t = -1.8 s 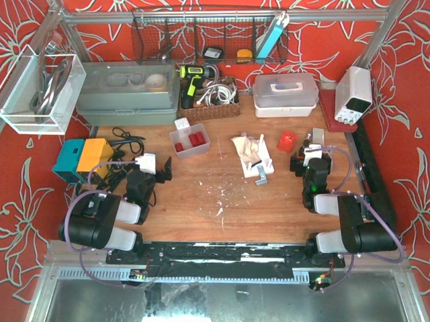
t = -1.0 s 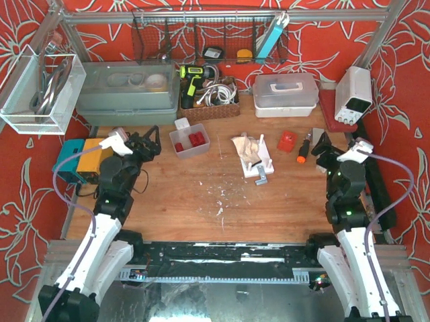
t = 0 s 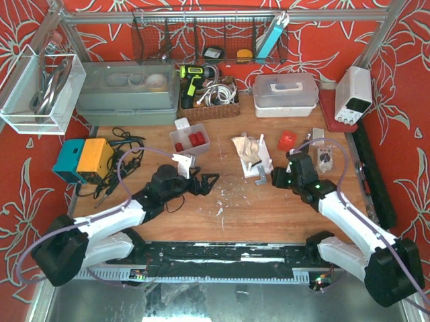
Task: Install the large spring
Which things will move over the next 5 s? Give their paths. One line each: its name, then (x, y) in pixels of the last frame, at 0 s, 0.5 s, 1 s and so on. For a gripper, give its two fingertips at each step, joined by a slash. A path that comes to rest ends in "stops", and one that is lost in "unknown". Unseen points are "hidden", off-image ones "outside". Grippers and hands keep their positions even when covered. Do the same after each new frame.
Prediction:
grey metal bracket: (261, 176) (261, 176) hidden hidden hidden hidden (296, 184) stops
robot's left gripper: (200, 168)/(218, 175) (190, 166)/(210, 172) (183, 164)/(204, 169) (184, 164)/(205, 170) (183, 164)/(204, 169) (181, 163)/(203, 168) (181, 163)/(203, 168) (180, 165)/(202, 168) (179, 166)/(201, 168) stops
robot's right gripper: (272, 173)/(286, 175) (264, 175)/(274, 175) (260, 173)/(270, 172) (257, 173)/(266, 172) (258, 173)/(264, 173) (273, 172)/(279, 172) (299, 179)/(306, 182) (295, 169)/(308, 174) (255, 155)/(269, 153) (234, 151)/(248, 147) (241, 150)/(245, 148)

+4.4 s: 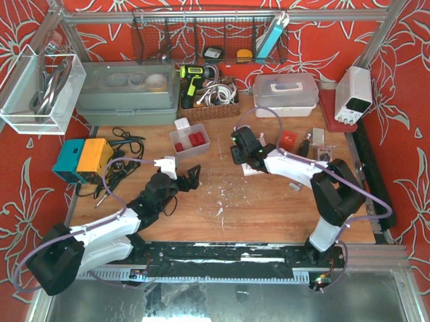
robot's left gripper: (177, 164)/(199, 166) (177, 164)/(199, 166) (177, 164)/(199, 166) (178, 164)/(200, 166) (179, 164)/(200, 167) (180, 164)/(201, 167) (176, 165)/(197, 167) (180, 145)/(196, 144) (186, 131)/(200, 130) (184, 136)/(194, 133) (180, 142)/(188, 139)
robot's right gripper: (235, 151)/(249, 148) (239, 150)/(247, 148) (247, 141)/(248, 141) (277, 133)/(279, 133) (320, 155)/(321, 155) (318, 159)/(330, 166) (291, 152)/(314, 163) (271, 159)/(295, 163) (263, 165)/(286, 165) stops

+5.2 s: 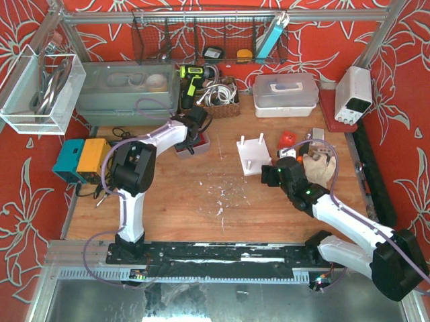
large red spring: (179, 148) (179, 148) hidden hidden hidden hidden (214, 176) (217, 196) (215, 199) (218, 196) (222, 193)
robot's left gripper: (179, 143)/(188, 140) (176, 143)/(185, 139) (177, 150)/(186, 146) (179, 148)/(185, 146) (177, 137)/(183, 135) (198, 144)/(205, 145) (218, 177)/(223, 184) (221, 194)/(224, 202) (220, 193)/(223, 201) (220, 193)/(223, 201) (214, 178)/(228, 204)
robot's right gripper: (263, 166)/(286, 166) (262, 166)/(285, 165) (262, 166)/(285, 166) (262, 165)/(285, 164) (264, 165)/(288, 164) (267, 159)/(293, 159) (262, 161)/(279, 159) (238, 177)/(251, 174) (217, 194)/(229, 189) (212, 198)/(219, 195) (224, 187)/(231, 184)

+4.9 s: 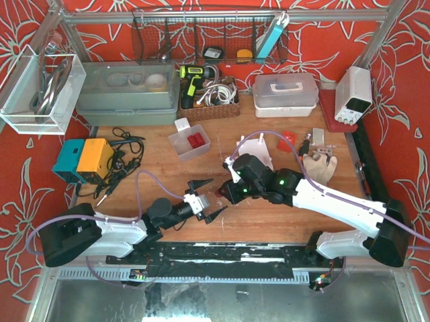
large red spring: (222, 193) hidden hidden hidden hidden hidden hidden (262, 133) (261, 134) stops
robot's left gripper: (214, 180)/(227, 206) (207, 167)/(225, 186) (195, 164)/(216, 176) (195, 163)/(216, 175) (196, 163)/(217, 175) (196, 163)/(217, 176) (197, 163)/(217, 177) (197, 163)/(217, 177) (197, 163)/(217, 177) (195, 163)/(216, 176) (186, 145)/(206, 148)
robot's right gripper: (219, 191)/(226, 188) (256, 156)/(264, 154) (260, 138)/(268, 136) (259, 134)/(266, 132) (260, 131)/(267, 130) (259, 130)/(266, 129) (261, 126)/(268, 125) (259, 131)/(266, 129) (258, 130)/(267, 129) (258, 131)/(275, 129) (259, 150)/(283, 149)

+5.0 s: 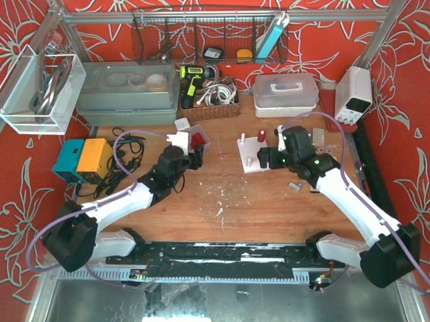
large red spring: (193, 142) (193, 142) (193, 142) (193, 142) (193, 142) hidden (185, 147) (178, 150) stops
robot's left gripper: (186, 143)/(203, 145) (193, 131)/(200, 133) (200, 133)/(204, 136) (191, 136)/(196, 139) (194, 140)/(199, 144) (197, 141)/(203, 146) (193, 142)/(200, 147) (190, 131)/(199, 136) (186, 129)/(195, 128) (181, 137)/(189, 134) (177, 146)/(186, 142)

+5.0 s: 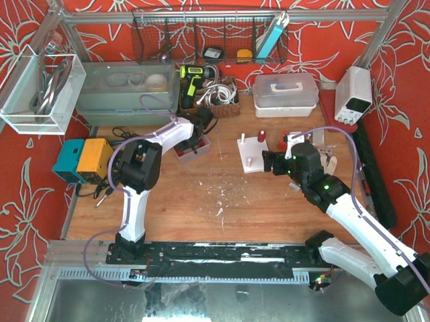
large red spring: (178, 150) hidden hidden hidden hidden (217, 164) (224, 171) (227, 173) (229, 173) hidden hidden
robot's left gripper: (177, 146)/(185, 142) (175, 150)/(184, 146) (178, 151)/(185, 148) (178, 149)/(185, 146) (194, 131)/(202, 130) (216, 163)/(221, 169) (226, 170)/(230, 178) (226, 171)/(230, 179) (212, 155)/(230, 176) (198, 161)/(220, 174) (191, 159)/(214, 170)
robot's right gripper: (263, 152)/(289, 150) (263, 152)/(289, 150) (264, 152)/(289, 150) (265, 152)/(290, 150) (267, 153)/(293, 152) (250, 155)/(267, 153) (227, 167)/(240, 163) (222, 173)/(228, 170) (237, 164)/(244, 162) (264, 154)/(272, 152) (267, 152)/(275, 151)

